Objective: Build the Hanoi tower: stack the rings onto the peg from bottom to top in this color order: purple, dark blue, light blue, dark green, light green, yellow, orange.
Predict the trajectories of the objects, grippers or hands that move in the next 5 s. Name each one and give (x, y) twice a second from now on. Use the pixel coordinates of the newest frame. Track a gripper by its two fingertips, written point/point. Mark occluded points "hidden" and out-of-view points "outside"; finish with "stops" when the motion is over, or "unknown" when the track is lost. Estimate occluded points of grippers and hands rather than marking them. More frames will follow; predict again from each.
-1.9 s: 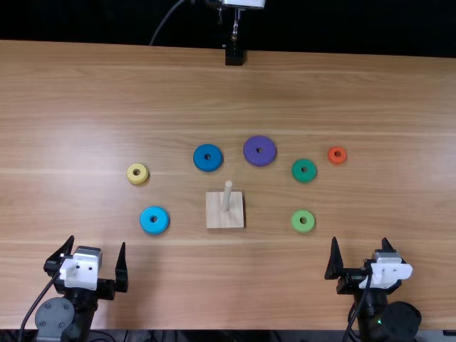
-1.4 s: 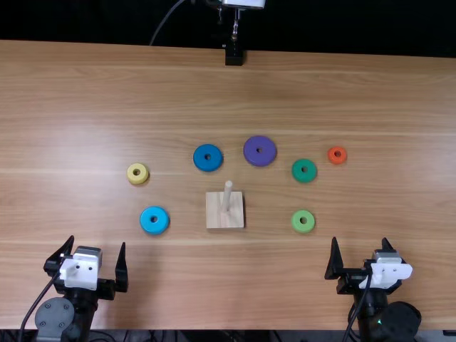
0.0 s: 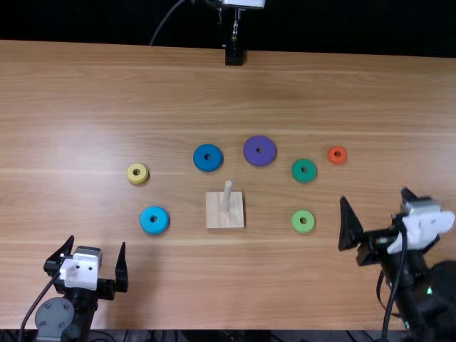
robot's right gripper: (341, 199)/(400, 189) (270, 136)/(317, 135) (246, 136)/(286, 130) (249, 138)/(288, 129) (239, 141)/(277, 136) (239, 147)/(277, 142) (238, 151)/(276, 146) (238, 156)/(269, 151) (236, 152)/(268, 146) (236, 157)/(273, 148) (223, 173)/(261, 159)

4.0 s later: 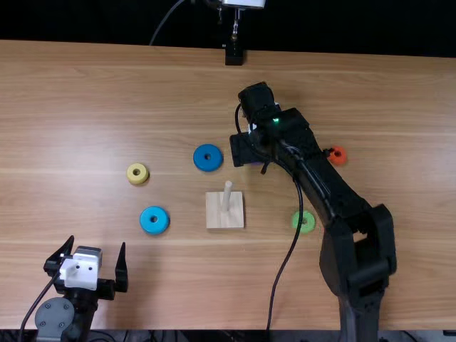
purple ring: (257, 149) hidden hidden hidden hidden (234, 186) hidden hidden hidden hidden hidden
robot's right gripper: (236, 152)/(268, 146) (236, 157)/(273, 148) (223, 173)/(261, 159) (211, 183)/(248, 167) (215, 195)/(252, 179) (215, 195)/(252, 179) (210, 195)/(247, 178) (204, 195)/(241, 178) (204, 195)/(241, 178) (204, 195)/(241, 177) (211, 189)/(248, 173)

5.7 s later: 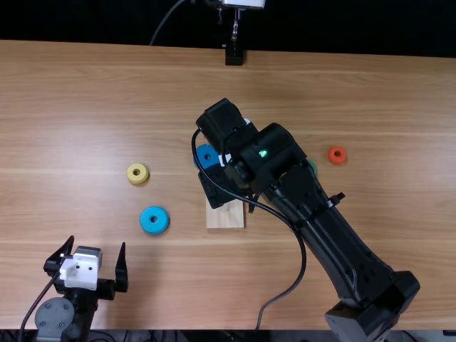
purple ring: hidden hidden (232, 187) (231, 189) (227, 188) (223, 198) (222, 202) stops
robot's right gripper: (211, 189)/(248, 173) (212, 191)/(249, 174) (212, 193)/(249, 176) (213, 199)/(248, 183) (206, 194)/(241, 179) (205, 195)/(242, 178) (202, 194)/(243, 176) (195, 147)/(244, 129) (327, 120)/(383, 122) (364, 186)/(421, 189) (352, 224)/(403, 228)

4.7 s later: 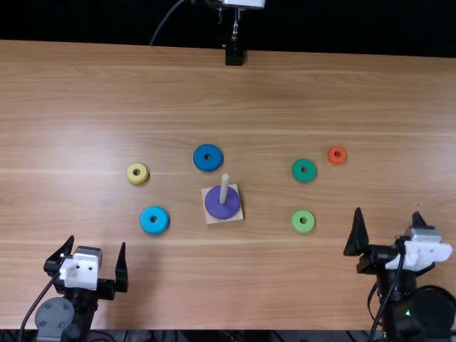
robot's left gripper: (77, 238)/(124, 245) (77, 238)/(124, 245) (77, 238)/(125, 245) (77, 238)/(124, 245) (77, 238)/(125, 245) (77, 238)/(124, 245) (73, 228)/(123, 235) (54, 142)/(113, 150) (118, 109)/(167, 121) (180, 137)/(219, 152) (185, 144)/(221, 158)
robot's right gripper: (359, 206)/(414, 209) (347, 230)/(396, 234) (342, 232)/(390, 237) (344, 236)/(392, 242) stops

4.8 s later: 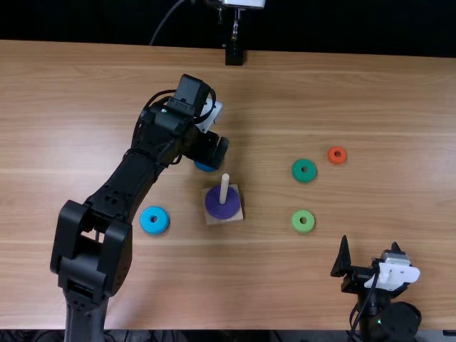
dark blue ring: (208, 157) hidden hidden hidden hidden (219, 150) hidden hidden hidden hidden hidden
robot's left gripper: (184, 140)/(221, 155) (183, 151)/(219, 165) (194, 158)/(229, 172) (195, 158)/(228, 172) (204, 160)/(219, 167) (202, 156)/(221, 165) (205, 139)/(234, 153) (202, 143)/(235, 158) (203, 143)/(235, 157) (206, 145)/(231, 156) (196, 134)/(223, 145)

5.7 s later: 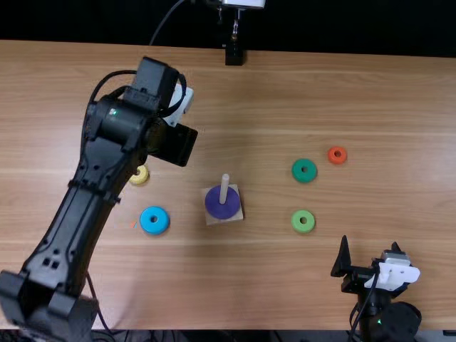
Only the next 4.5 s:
dark blue ring: hidden (187, 140) (205, 153) (216, 163) (223, 171) hidden hidden (221, 203) stops
robot's left gripper: (155, 134)/(188, 146) (178, 141)/(212, 154) (194, 155)/(227, 168) (203, 167)/(235, 181) (206, 169)/(238, 182) (210, 173)/(242, 187) (208, 179)/(239, 192) (203, 182)/(241, 198) (213, 158)/(255, 176) (132, 111)/(186, 120)

